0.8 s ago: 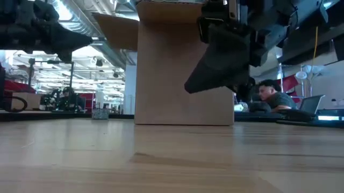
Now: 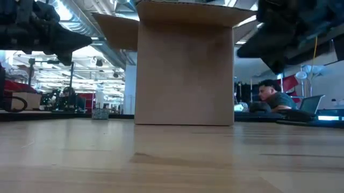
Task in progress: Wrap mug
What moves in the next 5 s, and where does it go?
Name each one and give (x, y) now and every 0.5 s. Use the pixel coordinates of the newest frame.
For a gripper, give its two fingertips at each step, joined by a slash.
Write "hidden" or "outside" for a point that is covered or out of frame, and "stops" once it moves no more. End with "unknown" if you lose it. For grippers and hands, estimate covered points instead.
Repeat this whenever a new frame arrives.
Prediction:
right gripper: (238, 54)/(277, 73) (254, 57)/(280, 81) (254, 65)/(279, 88) (253, 78)/(282, 94) (260, 69)/(290, 87) (264, 58)/(293, 80) stops

